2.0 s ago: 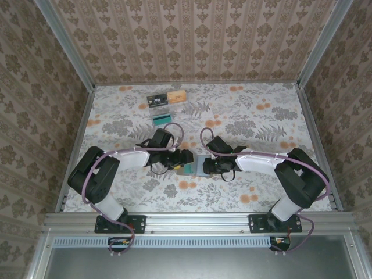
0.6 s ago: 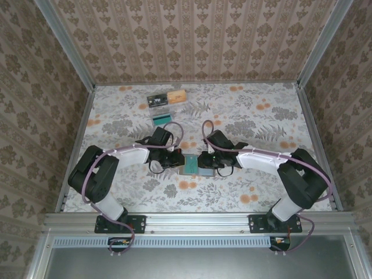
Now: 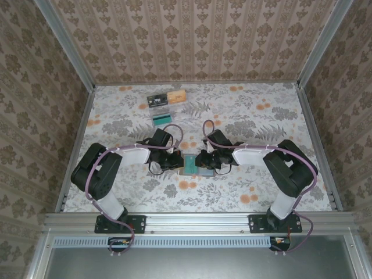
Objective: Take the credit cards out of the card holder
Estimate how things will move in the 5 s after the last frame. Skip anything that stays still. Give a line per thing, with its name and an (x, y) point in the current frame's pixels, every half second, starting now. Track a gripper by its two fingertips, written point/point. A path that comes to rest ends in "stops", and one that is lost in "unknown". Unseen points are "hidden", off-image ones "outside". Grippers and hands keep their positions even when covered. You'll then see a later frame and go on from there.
teal credit card: (190, 164) (191, 164) (197, 164) (201, 164) (207, 161) (208, 150) (199, 138) (195, 134) (189, 131) (183, 127) (166, 120)
robot's left gripper: (183, 166)/(183, 166) (183, 166)/(183, 166) (183, 166)/(183, 166) (183, 166)/(183, 166) (182, 165)/(182, 164) (176, 143)/(183, 139) (185, 135)/(187, 132) (189, 134)/(190, 131) (190, 132)/(190, 132) (177, 124)/(178, 124) (158, 120)/(158, 120)
robot's right gripper: (196, 164)/(199, 165) (198, 165)/(198, 165) (200, 163)/(204, 165) (201, 163)/(201, 164) (211, 162)/(211, 162) (210, 149)/(210, 150) (203, 138)/(203, 138) (199, 135)/(199, 135) (198, 133)/(200, 135) (200, 132)/(210, 138) (203, 133)/(214, 139)

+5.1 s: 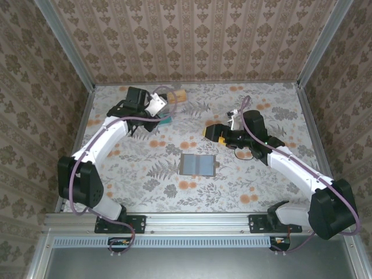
robot's left gripper: (157, 119)/(157, 119) (159, 119)/(159, 119) (163, 117)/(163, 118) (164, 117)/(165, 120) (163, 114)/(164, 119) (163, 112)/(166, 121) (162, 115)/(165, 123) (158, 110)/(161, 118) (158, 107)/(163, 116) (148, 100)/(163, 114) (116, 133)/(139, 134)
robot's right gripper: (204, 133)/(215, 138) (207, 131)/(219, 137) (209, 130)/(221, 137) (209, 130)/(221, 137) (209, 130)/(221, 137) (209, 131)/(221, 137) (209, 131)/(221, 137) (209, 131)/(221, 138) (209, 131)/(221, 138) (214, 134)/(229, 139) (241, 130)/(262, 135)

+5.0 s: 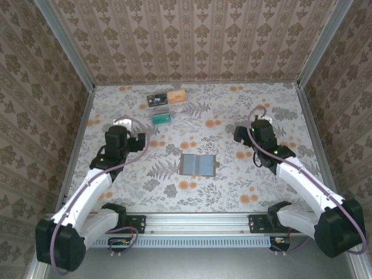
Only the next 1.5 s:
robot's left gripper: (117, 132)/(139, 134) (104, 142)/(125, 139) (111, 135)/(131, 134) (112, 133)/(132, 132)
robot's right gripper: (240, 130)/(261, 135) (255, 132)/(277, 135) (256, 127)/(276, 130) (252, 127)/(272, 129)

